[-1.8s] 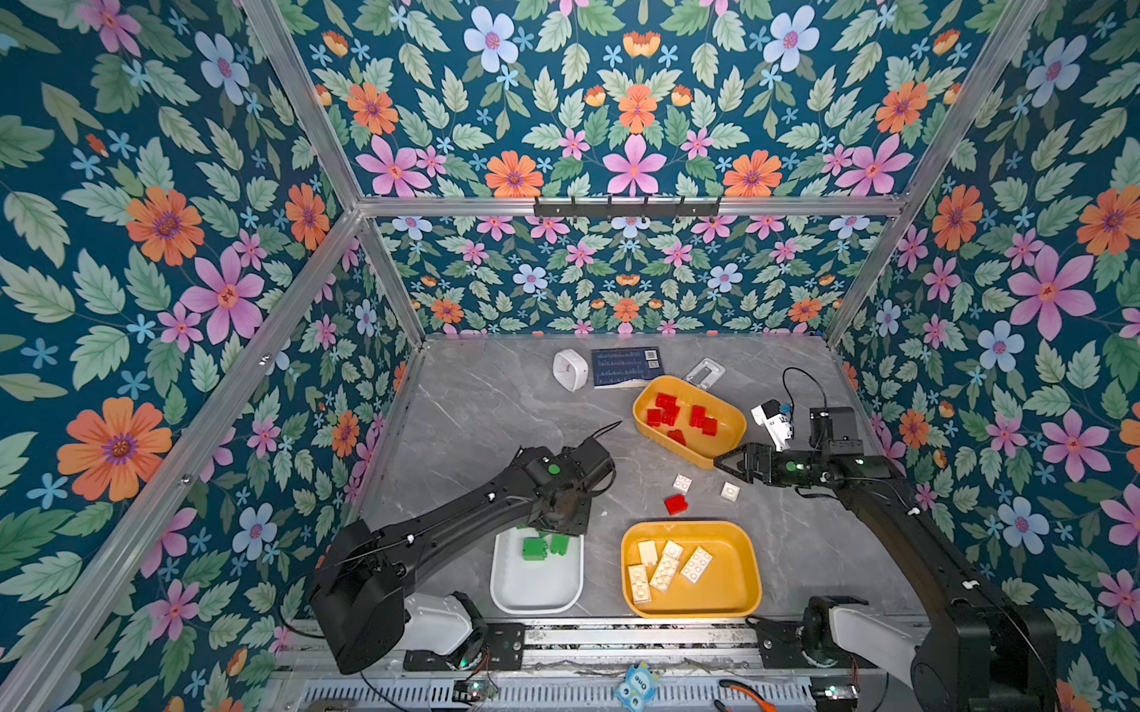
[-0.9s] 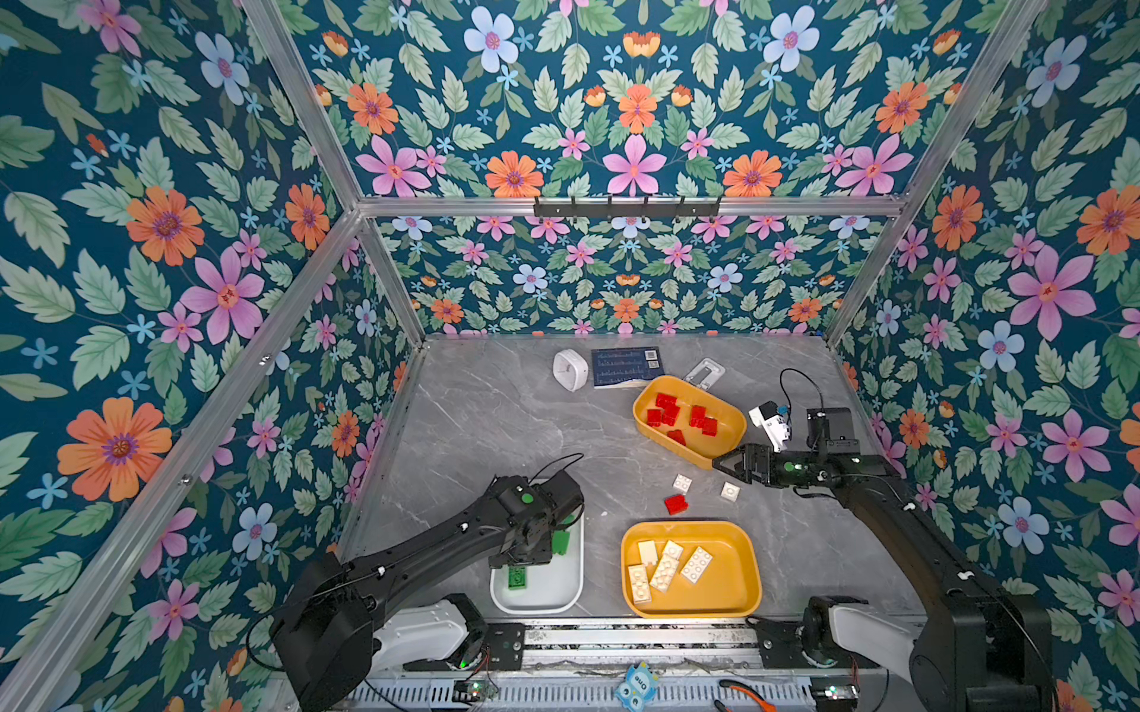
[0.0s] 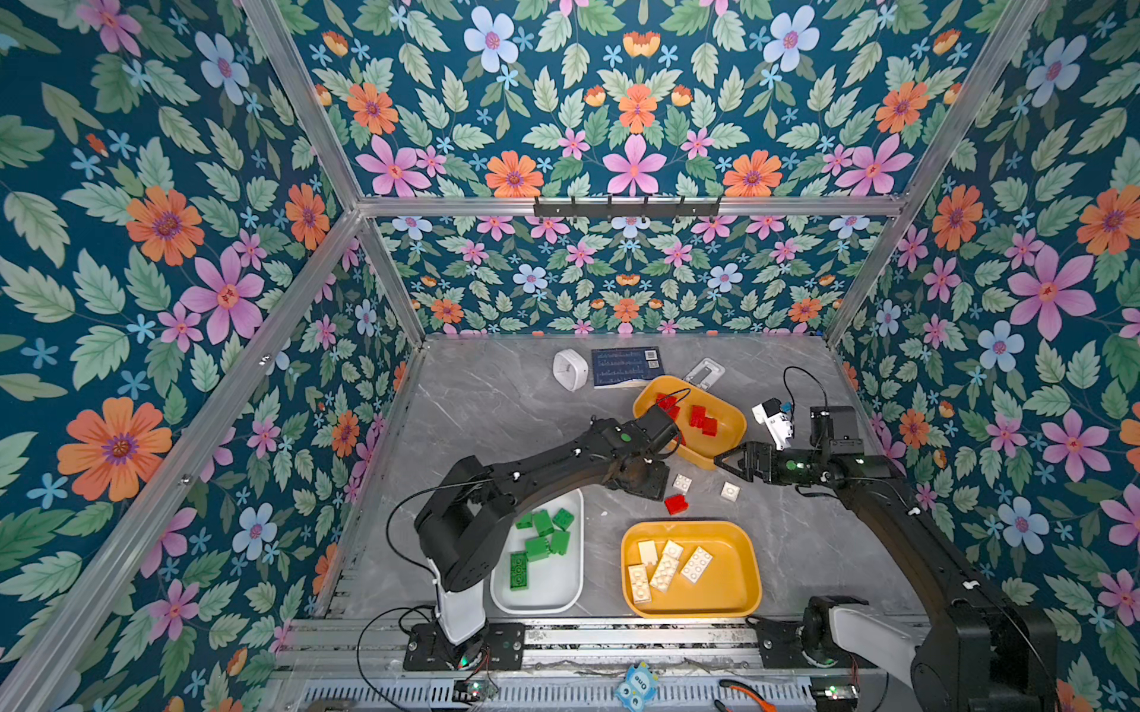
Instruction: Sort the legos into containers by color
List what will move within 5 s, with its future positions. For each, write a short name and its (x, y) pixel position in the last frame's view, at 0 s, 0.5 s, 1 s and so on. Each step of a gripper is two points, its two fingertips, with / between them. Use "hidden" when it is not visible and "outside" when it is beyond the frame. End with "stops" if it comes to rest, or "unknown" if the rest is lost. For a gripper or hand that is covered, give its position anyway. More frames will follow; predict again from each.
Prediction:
red lego brick: (675, 504) hidden hidden hidden hidden hidden hidden hidden (695, 438) hidden hidden
robot's left gripper: (629, 484)/(660, 491) (653, 495)/(680, 511) (654, 494)/(678, 511) (644, 481)/(665, 496) (649, 472)/(667, 488) (652, 471)/(662, 480) (662, 448)/(673, 454) (686, 419)/(698, 424) (675, 432)/(699, 444) (669, 469)/(691, 485) (675, 473)/(692, 487)

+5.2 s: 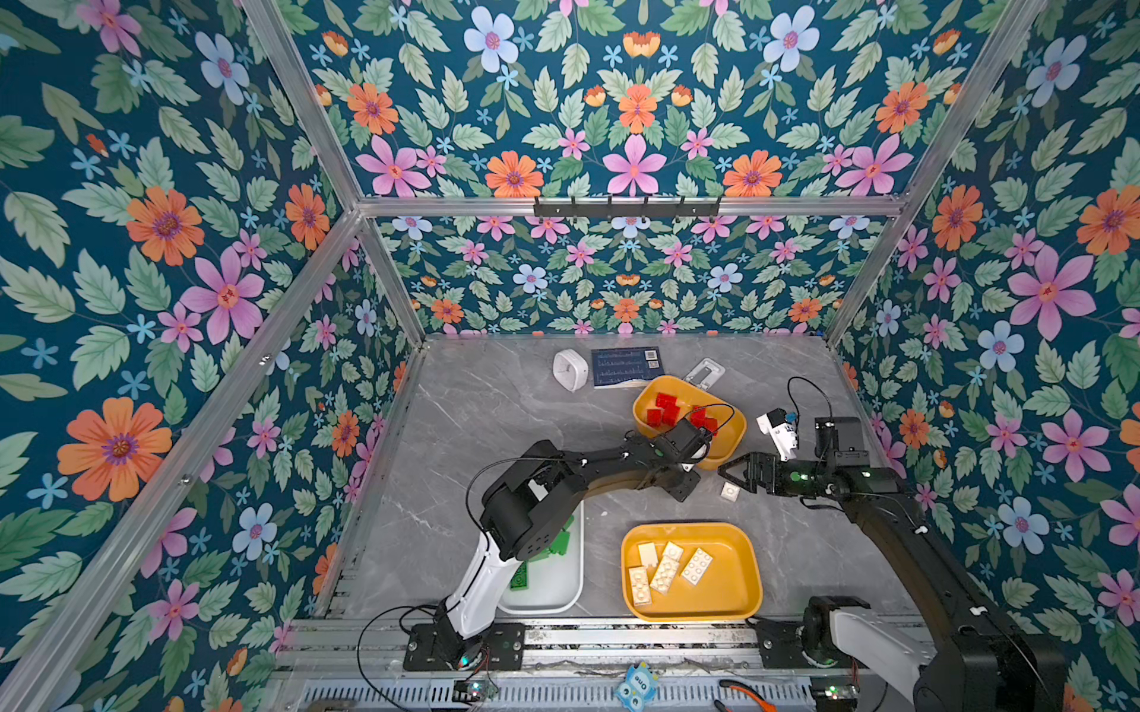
small white lego brick: (730, 491) (730, 491) (730, 491) (730, 491) (730, 491) (730, 491) hidden hidden hidden (729, 595) (729, 595)
robot's left gripper: (676, 474)/(690, 486) (680, 465)/(689, 474) (680, 507)/(691, 516) (666, 535)/(692, 560) (643, 506)/(674, 525) (632, 490)/(662, 502) (627, 486)/(657, 498) (624, 484)/(654, 495) (614, 474)/(644, 483) (582, 445)/(617, 450) (490, 436)/(534, 429)
robot's right gripper: (719, 470)/(743, 474) (720, 468)/(744, 472) (719, 465)/(743, 470) (721, 467)/(748, 473) (717, 483)/(753, 493) (724, 481)/(751, 491) (719, 490)/(739, 496) (723, 484)/(735, 488) (714, 532)/(727, 531) (711, 537)/(747, 540) (752, 458)/(789, 476)

